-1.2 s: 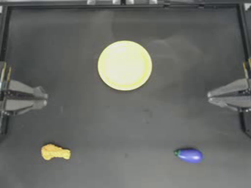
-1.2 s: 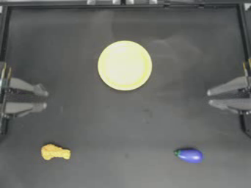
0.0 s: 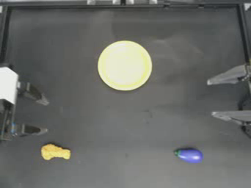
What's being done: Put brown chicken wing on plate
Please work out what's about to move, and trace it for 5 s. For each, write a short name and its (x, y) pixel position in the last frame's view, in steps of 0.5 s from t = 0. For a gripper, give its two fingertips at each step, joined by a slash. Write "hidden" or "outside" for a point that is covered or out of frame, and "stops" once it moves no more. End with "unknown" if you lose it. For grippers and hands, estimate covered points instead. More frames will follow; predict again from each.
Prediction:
brown chicken wing: (55, 152) (55, 152) (55, 152) (55, 152) (55, 152) (55, 152) (55, 152) (63, 147) (78, 104) (98, 73) (118, 59)
robot's left gripper: (52, 100)/(49, 131) (55, 116)/(54, 146) (60, 130)/(59, 160) (59, 134)/(60, 163) (59, 138)/(59, 166) (60, 140)/(60, 167) (60, 143)/(61, 165) (68, 133)/(70, 155) (80, 92)/(84, 114) (101, 57)/(106, 78) (120, 46)/(123, 67)

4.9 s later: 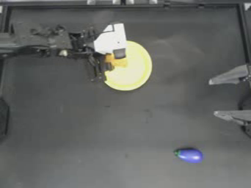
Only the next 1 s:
brown chicken wing: (115, 60) (122, 61) (128, 63)
robot's left gripper: (116, 47)/(120, 68) (127, 49)/(130, 68) (130, 50)/(134, 69)

